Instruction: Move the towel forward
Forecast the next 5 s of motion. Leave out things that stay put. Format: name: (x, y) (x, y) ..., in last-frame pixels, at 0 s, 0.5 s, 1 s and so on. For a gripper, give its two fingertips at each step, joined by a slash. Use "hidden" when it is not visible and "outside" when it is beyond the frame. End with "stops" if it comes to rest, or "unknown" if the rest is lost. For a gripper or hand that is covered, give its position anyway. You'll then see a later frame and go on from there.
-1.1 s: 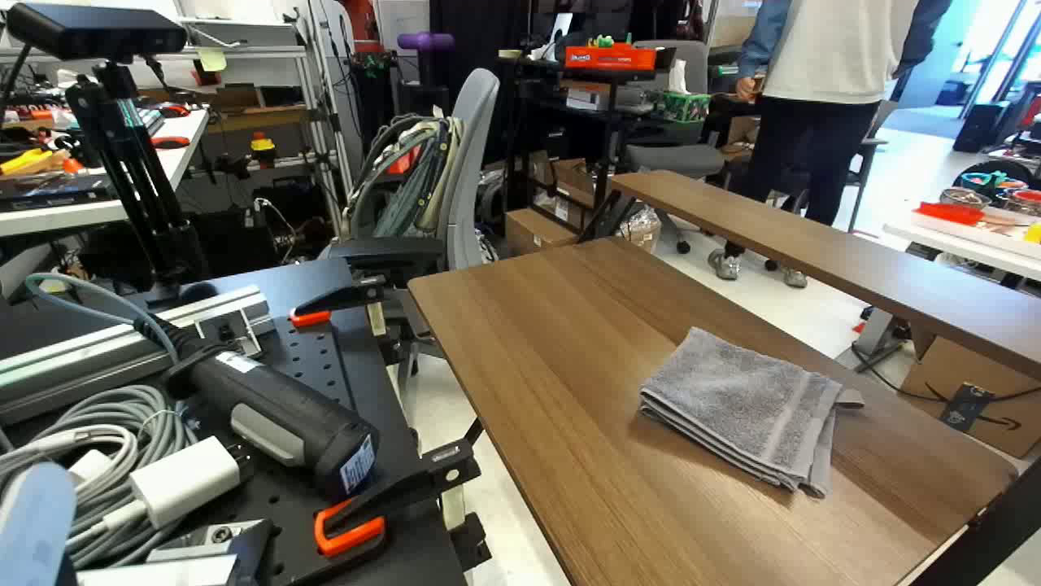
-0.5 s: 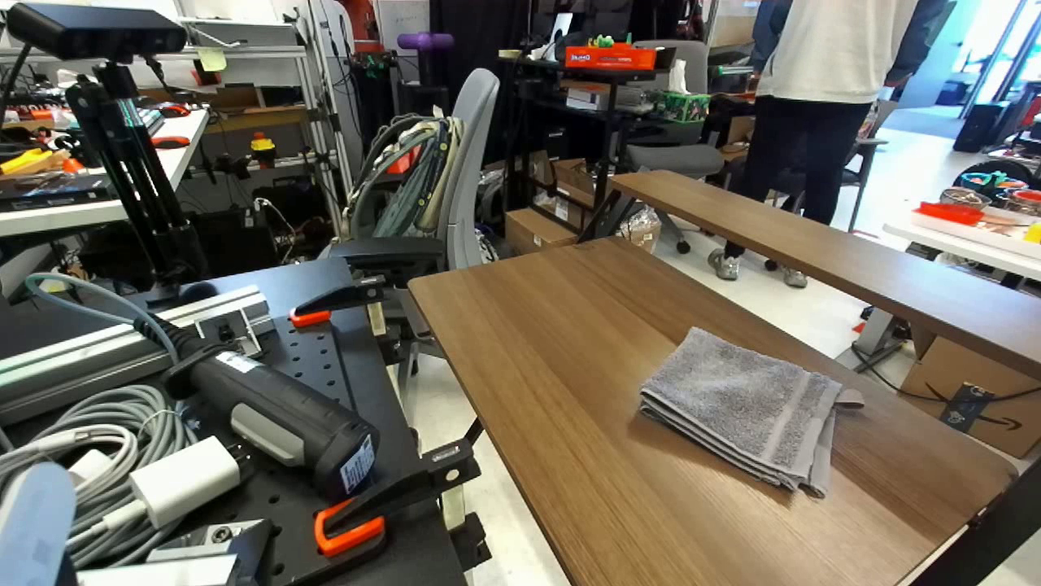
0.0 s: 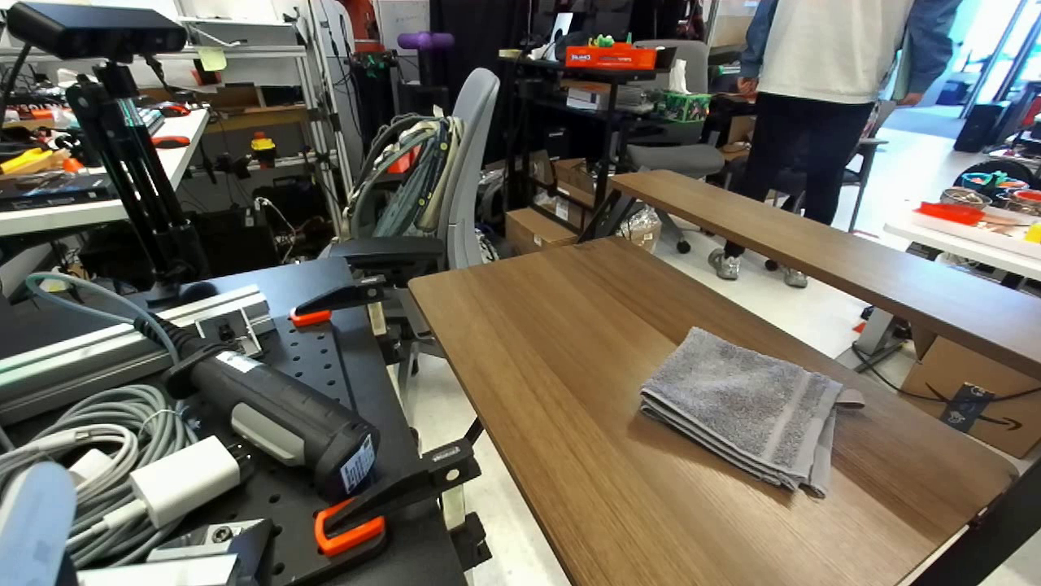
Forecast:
folded gray towel: (747, 407) (747, 407) (747, 407) (747, 407) (747, 407) (747, 407) (747, 407) (734, 407) (684, 407) (622, 406) (579, 403)
gripper: outside (589, 114)/(573, 97) (640, 151)/(623, 129) (657, 196)/(640, 165) (719, 268)/(699, 227) (796, 312)/(770, 266) (789, 390)/(763, 339) (751, 429)/(728, 378) (698, 430)/(668, 381) (626, 448)/(595, 399) (581, 446)/(551, 399)

